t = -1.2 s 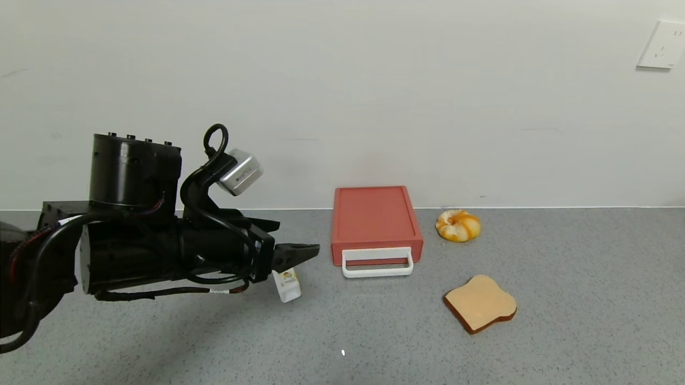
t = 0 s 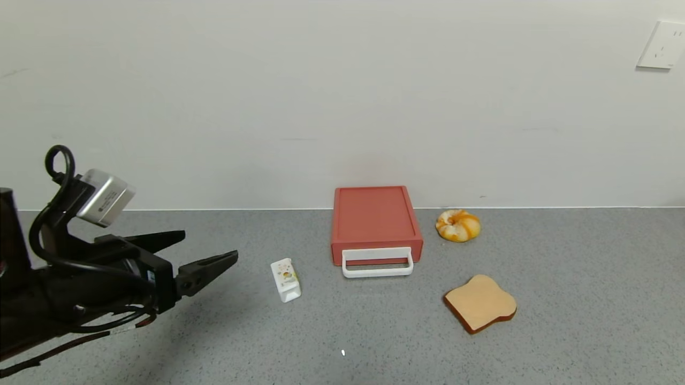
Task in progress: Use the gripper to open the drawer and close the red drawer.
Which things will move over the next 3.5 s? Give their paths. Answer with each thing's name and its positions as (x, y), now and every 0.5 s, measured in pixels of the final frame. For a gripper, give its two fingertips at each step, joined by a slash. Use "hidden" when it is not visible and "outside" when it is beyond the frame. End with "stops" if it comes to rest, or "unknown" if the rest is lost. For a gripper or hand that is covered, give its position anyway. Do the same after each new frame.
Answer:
robot's left gripper: (196, 239)/(243, 260) (121, 248)/(180, 265) (28, 293)/(104, 315) outside outside outside outside outside

